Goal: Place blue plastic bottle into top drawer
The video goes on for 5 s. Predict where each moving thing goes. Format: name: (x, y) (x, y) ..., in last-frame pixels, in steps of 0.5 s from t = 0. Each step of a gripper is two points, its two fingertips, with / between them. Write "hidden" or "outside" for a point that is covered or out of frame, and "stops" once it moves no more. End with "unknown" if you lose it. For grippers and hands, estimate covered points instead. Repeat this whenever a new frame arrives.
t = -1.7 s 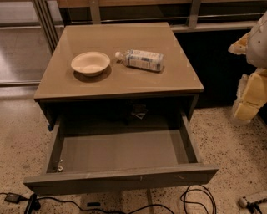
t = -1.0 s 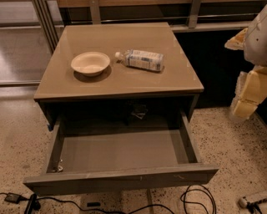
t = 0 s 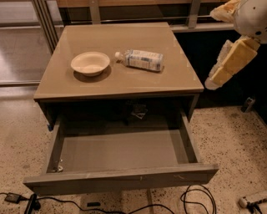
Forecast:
gripper with yellow fingers: (209, 86)/(211, 14) (197, 79)/(206, 10) (186, 72)/(201, 7) (169, 60)/(194, 2) (151, 46)/(183, 0) (147, 46)/(172, 5) (147, 50)/(167, 10) (147, 54)/(165, 16) (145, 59)/(161, 23) (146, 65)/(159, 31) (149, 70)/(161, 38)

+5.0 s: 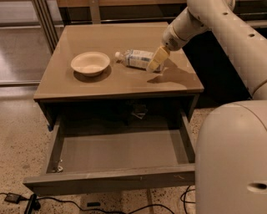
clear plastic bottle with blue label: (141, 60) (141, 60) (141, 60) (141, 60) (142, 59) (142, 59) (141, 56) (144, 55) (154, 55) (164, 56) (169, 61)
gripper with yellow fingers: (149, 70)/(161, 38) (151, 73)/(162, 41) (151, 73)/(161, 43) (150, 72)/(160, 45) (151, 70)/(158, 50) (152, 68)/(157, 52) (153, 66)/(157, 50) (157, 65)/(161, 49) (167, 68)/(173, 51) (177, 71)/(184, 53) (182, 77)/(189, 58)

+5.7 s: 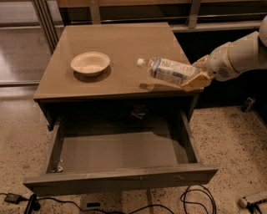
clear plastic bottle with blue label: (171, 71) (163, 91) (155, 110) (145, 123) (141, 124) (135, 125) (133, 128) (133, 133) (132, 138) (133, 137) (134, 136)
gripper with yellow fingers: (184, 87)/(191, 68) (177, 106)/(182, 86) (170, 125)/(173, 103) (160, 138)/(163, 115) (155, 138)/(159, 116) (149, 138)/(152, 117) (147, 141)/(150, 121) (146, 144)/(149, 125) (146, 148)/(149, 129) (147, 152)/(150, 124) (148, 155)/(152, 120)

